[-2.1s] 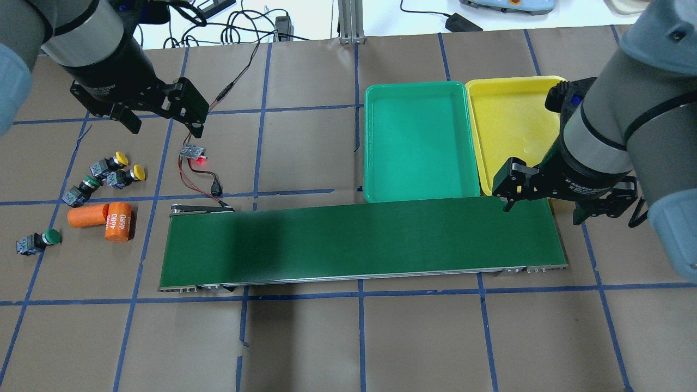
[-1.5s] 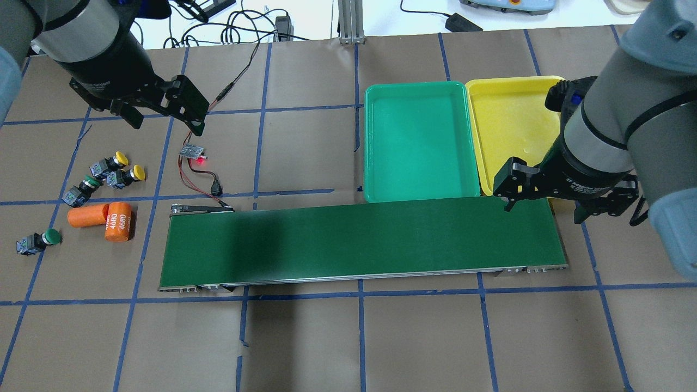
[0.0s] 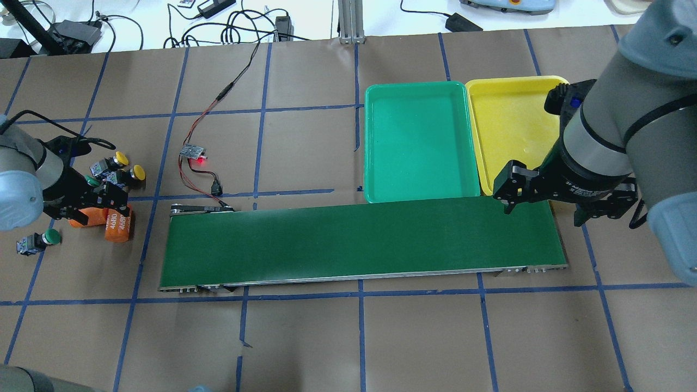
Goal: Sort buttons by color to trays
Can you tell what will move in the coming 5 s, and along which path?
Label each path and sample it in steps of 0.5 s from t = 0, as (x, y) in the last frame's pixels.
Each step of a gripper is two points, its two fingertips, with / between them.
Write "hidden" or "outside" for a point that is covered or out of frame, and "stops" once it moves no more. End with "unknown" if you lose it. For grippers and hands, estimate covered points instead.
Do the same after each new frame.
orange cylinder marked 4680: (119, 222) (119, 222) (111, 217) (120, 204) (159, 210) (187, 223) (199, 228) (211, 234) (220, 236) (230, 236) (238, 236)
robot's left gripper: (89, 221)/(127, 213) (99, 233)/(134, 225) (99, 226)/(120, 223) (105, 212)/(126, 215) (151, 209)/(164, 224) (177, 218)/(183, 238) (194, 230)/(196, 251) (190, 211)/(198, 248) (112, 198)/(130, 228) (70, 188)/(82, 216) (72, 194)/(75, 224)

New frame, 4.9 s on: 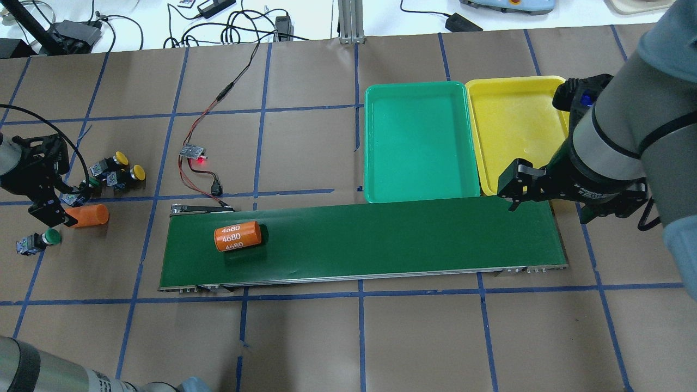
orange cylinder marked 4680: (237, 236) (247, 235) (256, 235) (265, 234) (274, 234) (282, 234) (290, 233) (299, 233) (308, 233) (318, 232) (327, 231)
plain orange cylinder: (87, 216) (87, 216) (87, 217) (87, 216) (114, 212) (152, 219) (189, 235) (215, 245) (223, 243) (232, 242) (241, 241)
robot's left gripper: (69, 193)/(73, 223) (84, 203)/(85, 233) (88, 204)/(89, 232) (89, 208)/(90, 224) (112, 200)/(112, 218) (167, 214)/(168, 234) (202, 225)/(205, 245) (187, 202)/(194, 237) (124, 169)/(128, 204) (121, 148)/(117, 181) (122, 158)/(119, 189)

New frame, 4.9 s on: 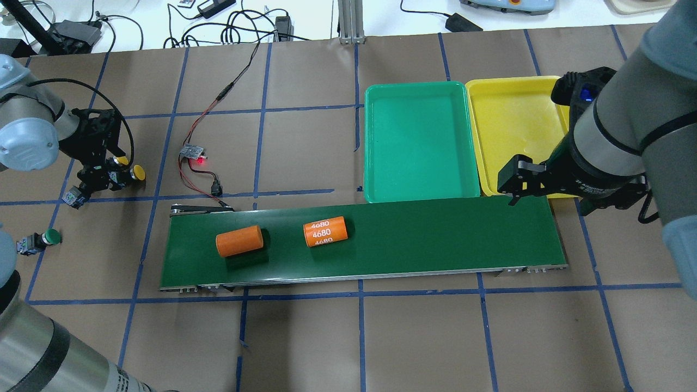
orange cylinder marked 4680: (326, 231) (335, 231) (344, 230) (354, 230) (364, 229) (373, 229) (382, 228) (391, 228) (400, 227) (409, 226) (419, 225)
plain orange cylinder: (240, 241) (249, 241) (258, 240) (267, 240) (276, 239) (286, 238) (295, 238) (305, 237) (314, 237) (322, 236) (332, 235)
yellow push button: (126, 176) (126, 178) (122, 178) (149, 200) (188, 231) (206, 251) (215, 250) (224, 249) (234, 249) (243, 249) (251, 248)
robot's left gripper: (121, 156)/(117, 187) (132, 175)/(131, 191) (128, 174)/(127, 185) (156, 196)/(159, 207) (190, 225)/(202, 231) (204, 246)/(218, 247) (173, 212)/(213, 214) (101, 173)/(140, 177) (85, 161)/(119, 167) (88, 159)/(118, 168) (101, 168)/(117, 173)
robot's right gripper: (513, 199)/(578, 208) (513, 198)/(579, 208) (513, 199)/(578, 209) (511, 199)/(575, 210) (511, 198)/(576, 208) (511, 199)/(576, 210) (511, 199)/(576, 209) (511, 203)/(575, 213) (510, 206)/(574, 217) (508, 212)/(572, 222) (508, 212)/(571, 222)

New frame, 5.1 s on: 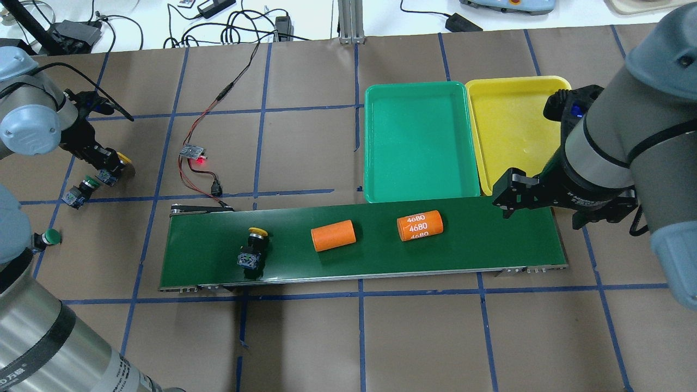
orange cylinder marked 4680: (420, 225) (429, 224) (437, 224) (446, 223) (455, 223) (463, 223) (473, 222) (482, 222) (491, 222) (499, 221) (503, 221)
plain orange cylinder: (333, 235) (342, 235) (351, 234) (359, 234) (368, 233) (377, 233) (386, 232) (395, 231) (404, 231) (412, 231) (420, 230)
yellow push button: (253, 248) (263, 247) (271, 247) (279, 246) (288, 246) (296, 245) (306, 245) (314, 244) (323, 244) (331, 243) (339, 243)
yellow push button: (114, 169) (132, 178) (180, 227) (207, 239) (216, 239) (225, 238) (234, 237) (242, 237) (251, 237) (259, 236) (266, 236)
green push button: (81, 192) (81, 192) hidden hidden hidden (81, 192) (81, 192) (81, 192) (82, 193) (101, 200) (145, 209)
robot's left gripper: (103, 169)/(116, 173) (119, 176)/(136, 177) (169, 232)/(188, 230) (192, 240)/(213, 236) (166, 218)/(209, 211) (99, 193)/(139, 194) (57, 183)/(89, 194) (67, 184)/(95, 198) (70, 184)/(96, 198) (86, 195)/(99, 200) (138, 208)/(154, 210)
robot's right gripper: (508, 212)/(571, 222) (508, 213)/(572, 223) (508, 213)/(572, 223) (508, 215)/(571, 225) (509, 217)/(574, 228) (508, 218)/(572, 228) (495, 218)/(557, 230) (480, 223)/(539, 236) (476, 224)/(534, 238) (456, 221)/(511, 235) (429, 219)/(482, 234)

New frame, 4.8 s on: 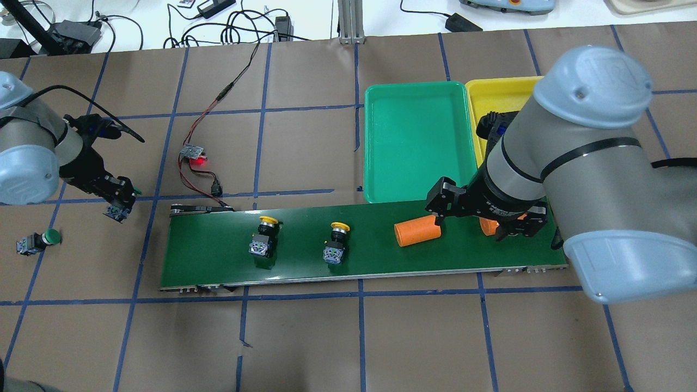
orange cylinder marked 4680: (503, 221) hidden hidden hidden hidden hidden (559, 216) (583, 210) (594, 208) stops
plain orange cylinder: (417, 231) (425, 230) (432, 230) hidden hidden hidden (469, 228) (478, 227) (487, 226) (496, 225) (505, 225)
yellow push button: (337, 243) (343, 243) (352, 242) (360, 241) (370, 241) (379, 238) (409, 189) (493, 147) (530, 127) (520, 142) (515, 149)
yellow push button: (264, 236) (271, 235) (279, 235) (287, 234) (296, 234) (304, 233) (314, 233) (322, 233) (331, 232) (340, 232) (349, 231)
green push button: (122, 205) (182, 216) (216, 227) (226, 230) (236, 230) (244, 231) (253, 231) (261, 230) (270, 229) (279, 229) (288, 228)
green push button: (38, 242) (38, 242) hidden (38, 242) (38, 242) (38, 242) (38, 242) (38, 239) (42, 236) (78, 219) (124, 218)
robot's left gripper: (116, 201)/(130, 203) (174, 214)/(191, 214) (208, 228)/(226, 227) (172, 215)/(215, 211) (85, 188)/(124, 191) (39, 195)/(65, 214) (31, 211)/(40, 240) (31, 221)/(38, 249) (38, 233)/(43, 244) (69, 214)/(81, 220) (139, 220)/(156, 220)
robot's right gripper: (440, 220)/(495, 235) (408, 224)/(459, 239) (373, 221)/(420, 235) (352, 219)/(395, 232) (354, 231)/(395, 241) (375, 234)/(390, 238) (400, 184)/(416, 189) (497, 126)/(514, 131) (524, 121)/(539, 123) (520, 124)/(547, 127) (520, 121)/(567, 127)

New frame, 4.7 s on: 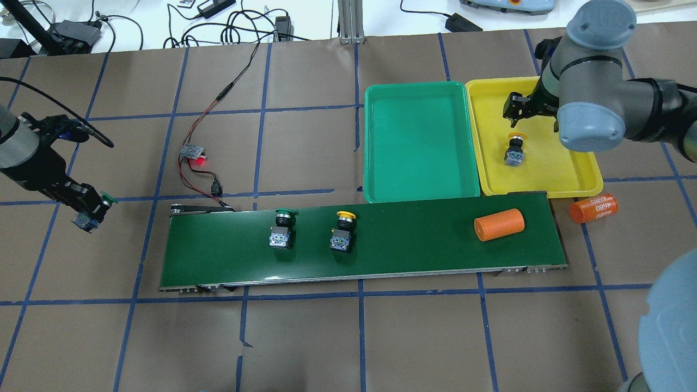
plain orange cylinder: (499, 225) (508, 225) (517, 224) (527, 223) (536, 222) (545, 222) (555, 221) (574, 229) (597, 248) (601, 257) (600, 254)
yellow push button: (343, 232) (352, 231) (361, 230) (369, 230) (378, 229) (386, 229) (395, 228) (404, 227) (413, 226) (422, 226) (422, 225)
green push button: (282, 229) (290, 228) (299, 228) (307, 227) (316, 226) (325, 225) (334, 224) (342, 224) (351, 223) (360, 223) (369, 224)
green push button: (94, 212) (140, 221) (186, 230) (215, 236) (224, 236) (232, 236) (241, 235) (251, 235) (260, 234) (268, 234) (277, 234)
robot's left gripper: (88, 213)/(102, 216) (164, 227)/(182, 226) (196, 239)/(214, 234) (188, 227)/(222, 219) (161, 153)/(209, 142) (151, 103)/(204, 95) (149, 110)/(202, 103) stops
robot's right gripper: (516, 122)/(555, 126) (524, 126)/(575, 134) (492, 163)/(547, 174) (492, 179)/(548, 188) (482, 187)/(537, 195) (469, 195)/(522, 202) (440, 194)/(491, 202) (416, 194)/(463, 204) (397, 198)/(440, 207) (398, 209)/(439, 218) (414, 224)/(432, 229)

